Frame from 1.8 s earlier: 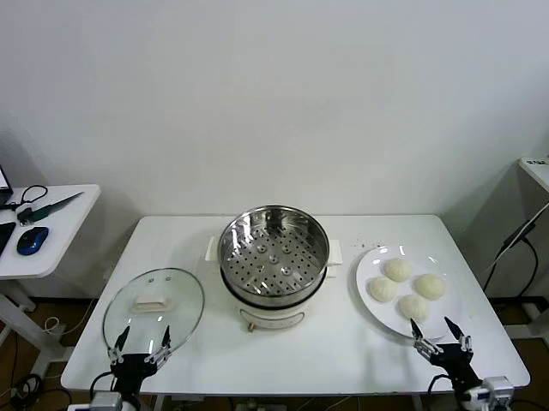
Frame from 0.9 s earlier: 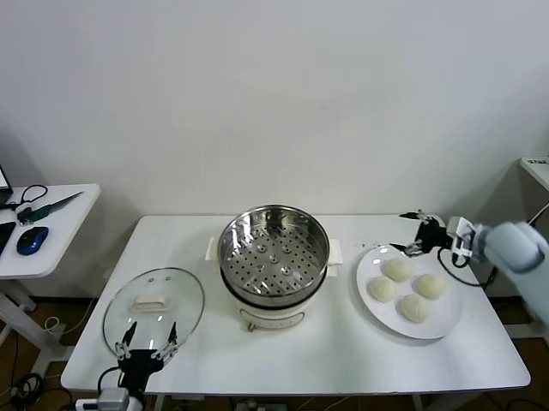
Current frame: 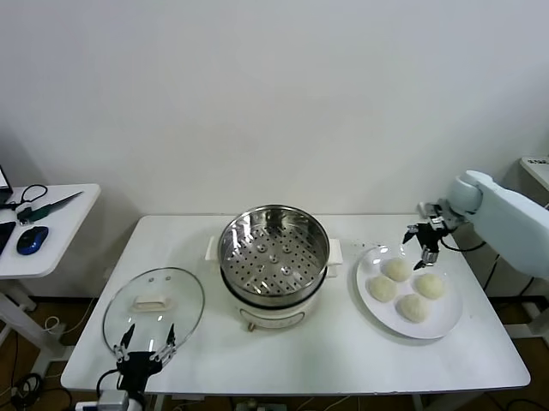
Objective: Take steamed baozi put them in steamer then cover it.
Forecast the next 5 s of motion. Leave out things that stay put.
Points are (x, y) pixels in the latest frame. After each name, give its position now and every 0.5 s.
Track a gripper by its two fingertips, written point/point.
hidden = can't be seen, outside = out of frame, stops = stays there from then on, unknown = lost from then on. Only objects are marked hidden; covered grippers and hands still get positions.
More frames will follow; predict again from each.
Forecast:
white baozi: (397, 269) (397, 269) (396, 268) (382, 225) (312, 211) (288, 218) (275, 230) stops
robot's right gripper: (405, 249)/(415, 275) (398, 255)/(405, 281) (397, 258)/(402, 276) (363, 197)/(375, 214) (288, 205)/(310, 215) (272, 225)/(293, 229) (266, 229)/(286, 234) (267, 212)/(297, 221) (344, 196)/(369, 218) (386, 247)/(399, 276) (389, 270)/(397, 299)

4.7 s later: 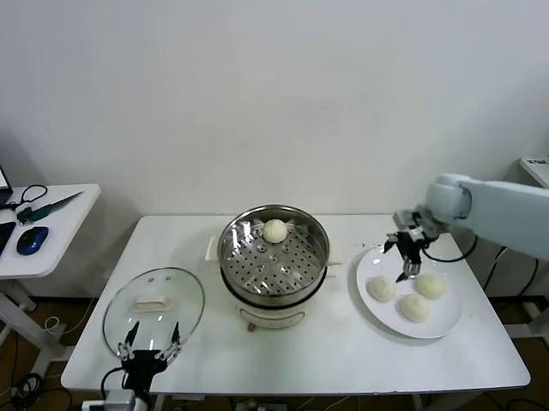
white baozi: (382, 289) (381, 287) (381, 286) (366, 260) (302, 231) (270, 228) (259, 241) (248, 253) stops
robot's right gripper: (388, 260)/(398, 290) (387, 273)/(394, 301) (385, 277)/(388, 296) (374, 227)/(378, 246) (294, 202)/(298, 224) (257, 236)/(258, 258) (251, 241)/(252, 268) (293, 218)/(299, 248) (386, 244)/(395, 275) (414, 279)/(423, 310) (415, 291)/(422, 321)

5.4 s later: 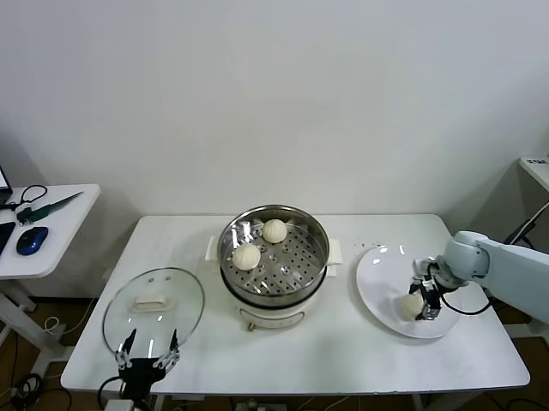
white baozi: (413, 307) (386, 251) (330, 236) (280, 268) (273, 280) stops
white baozi: (430, 286) (430, 286) (430, 286) (430, 286) (430, 286) (430, 286) (430, 286) (430, 286) (430, 286) (429, 283) (374, 236)
robot's right gripper: (412, 294)/(418, 320) (386, 242)/(398, 266) (301, 224)/(328, 241) (265, 270)/(294, 275) (258, 283)/(290, 286) (293, 228)/(326, 242) (410, 225)/(429, 254) (438, 260)/(449, 289) (430, 271)/(439, 299) (430, 273)/(435, 295) (387, 215)/(392, 237)

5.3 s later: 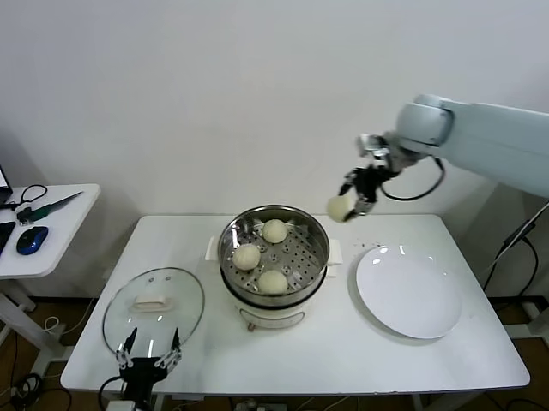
white baozi: (341, 208) (309, 236) (300, 252) stops
robot's left gripper: (137, 327)/(177, 327) (134, 325)/(174, 324) (135, 324)/(175, 324) (136, 323)/(176, 322) (133, 313)/(173, 312) (129, 292)/(171, 294) (115, 275)/(158, 280) (120, 281)/(146, 296) (140, 294)/(149, 311) (146, 286)/(152, 303) (147, 286)/(151, 298)
robot's right gripper: (334, 200)/(340, 224) (303, 229)/(308, 253) (302, 244)/(307, 266) (304, 230)/(312, 260) (318, 171)/(310, 201) (384, 165)/(362, 187) (433, 219)/(404, 230) (443, 298)/(412, 303) (443, 320)/(410, 322) (441, 330)/(407, 332) (433, 333)/(400, 335)

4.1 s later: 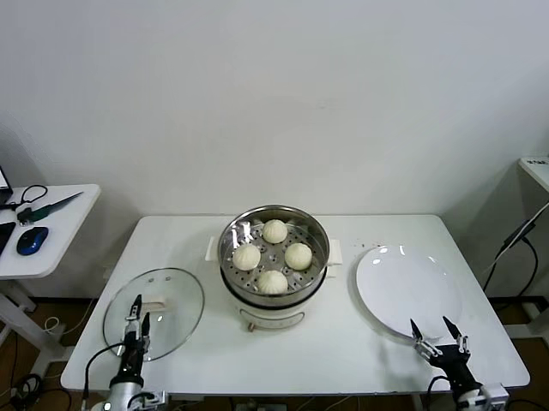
glass lid with white handle: (154, 313) (152, 313) (151, 313) (149, 313) (145, 287) (156, 252) (219, 244) (265, 242) (276, 247) stops
robot's left gripper: (141, 294)/(150, 312) (146, 283)/(151, 300) (147, 287)/(151, 297) (148, 290)/(148, 292) (139, 264)/(141, 265) (144, 224)/(145, 226) (213, 214)/(214, 216) (264, 211)/(264, 213) (276, 218)/(276, 220) (272, 222)/(272, 224) (271, 225)/(271, 227)
robot's right gripper: (443, 322)/(410, 324) (440, 331)/(407, 333) (431, 332)/(399, 335) (428, 331)/(395, 334) (427, 330)/(394, 334) (425, 327)/(392, 331) (423, 319)/(389, 323) (429, 322)/(395, 325) stops

